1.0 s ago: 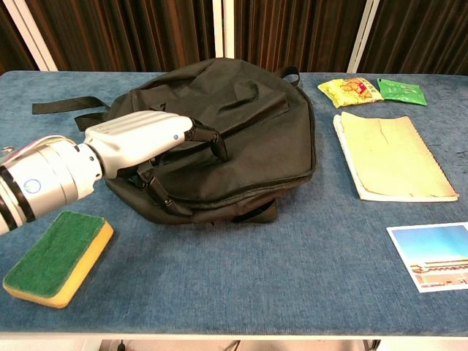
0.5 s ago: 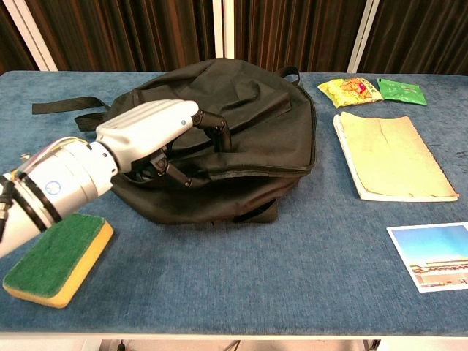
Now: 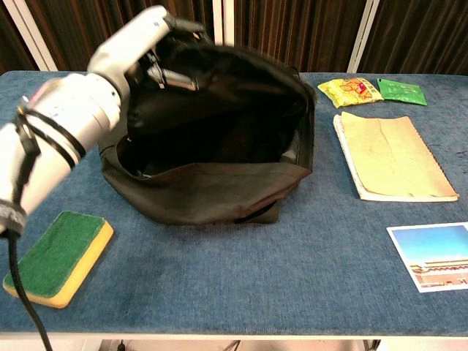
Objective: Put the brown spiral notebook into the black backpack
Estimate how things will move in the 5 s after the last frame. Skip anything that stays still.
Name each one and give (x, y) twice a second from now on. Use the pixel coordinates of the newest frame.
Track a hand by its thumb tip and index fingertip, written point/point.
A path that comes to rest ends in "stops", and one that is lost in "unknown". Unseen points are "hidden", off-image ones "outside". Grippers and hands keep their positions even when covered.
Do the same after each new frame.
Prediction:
black backpack: (208, 133) (205, 116) (204, 116) (202, 116) (201, 117) (200, 117) (200, 117) (198, 116) stops
brown spiral notebook: (391, 157) (391, 157) (391, 157) (377, 154) (357, 149) (346, 142) (336, 123) (336, 116) (338, 116) (373, 117) (359, 86)
left robot hand: (208, 86)/(208, 45) (164, 34)/(161, 4) (155, 36)/(158, 7) (149, 41)/(152, 12) (141, 45)/(143, 17) (139, 47)/(142, 19) (137, 45)/(140, 18) (132, 38)/(136, 12) (128, 37)/(132, 11) (129, 35)/(132, 8) (131, 22)/(133, 2)
right robot hand: outside outside (461, 176)/(417, 118) (427, 181)/(376, 125) (395, 185)/(344, 129) (369, 173)/(324, 131) (346, 140)/(309, 113) (323, 134)/(301, 109) (325, 133)/(317, 119) (381, 112)/(375, 93) (405, 60)/(401, 35)

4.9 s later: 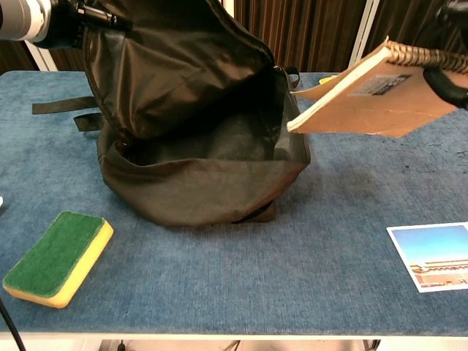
black backpack: (198, 113) (199, 112) (199, 112) (195, 108) (192, 107) (191, 107) (189, 107) (189, 108) (190, 111) (199, 129) (201, 134)
brown spiral notebook: (380, 94) (274, 57) (217, 99) (215, 128) (220, 132) (220, 131) (219, 133) stops
left robot hand: (130, 24)/(133, 2) (132, 15)/(135, 0) (134, 6)/(136, 0) (121, 0)/(128, 0) (112, 0)/(122, 0) (108, 0)/(119, 0) (101, 0)/(113, 0) (99, 0)/(111, 0) (99, 12)/(113, 0) (147, 79)/(165, 57) (124, 80)/(148, 53)
right robot hand: (427, 72)/(424, 44) (314, 15)/(311, 0) (227, 69)/(211, 50) (219, 115)/(205, 101) (224, 137)/(213, 122) (223, 143)/(215, 129) (233, 145)/(223, 128) (245, 146)/(216, 82) (306, 149)/(263, 61) outside outside

